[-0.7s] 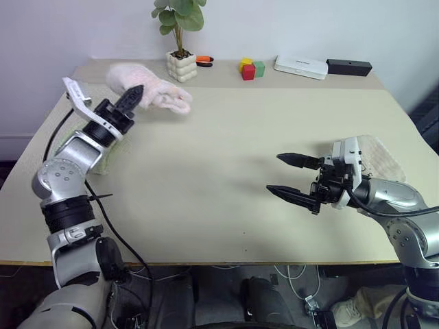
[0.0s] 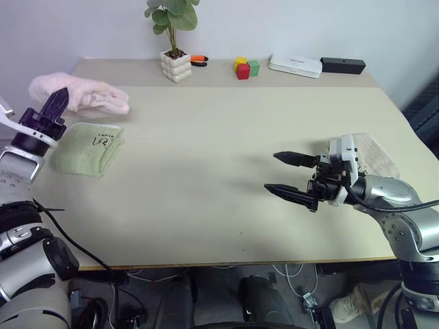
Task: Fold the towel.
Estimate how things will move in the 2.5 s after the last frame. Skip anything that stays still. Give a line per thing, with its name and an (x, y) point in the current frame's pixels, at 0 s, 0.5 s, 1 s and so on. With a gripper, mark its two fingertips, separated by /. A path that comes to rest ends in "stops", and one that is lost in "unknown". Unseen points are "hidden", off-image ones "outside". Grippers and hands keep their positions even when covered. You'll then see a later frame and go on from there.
folded pink towel: (79, 95) (79, 116) (77, 132) (73, 136) stops
left gripper: (67, 88)/(68, 93) (70, 114)/(71, 120) (69, 144)/(71, 149) (59, 143)/(62, 149) (69, 184)/(69, 195) (165, 143)/(150, 133)
right gripper: (273, 155)/(263, 185) (277, 159)/(268, 188) (277, 154)/(268, 184) (276, 153)/(267, 182) (274, 151)/(265, 181) (279, 145)/(267, 170)

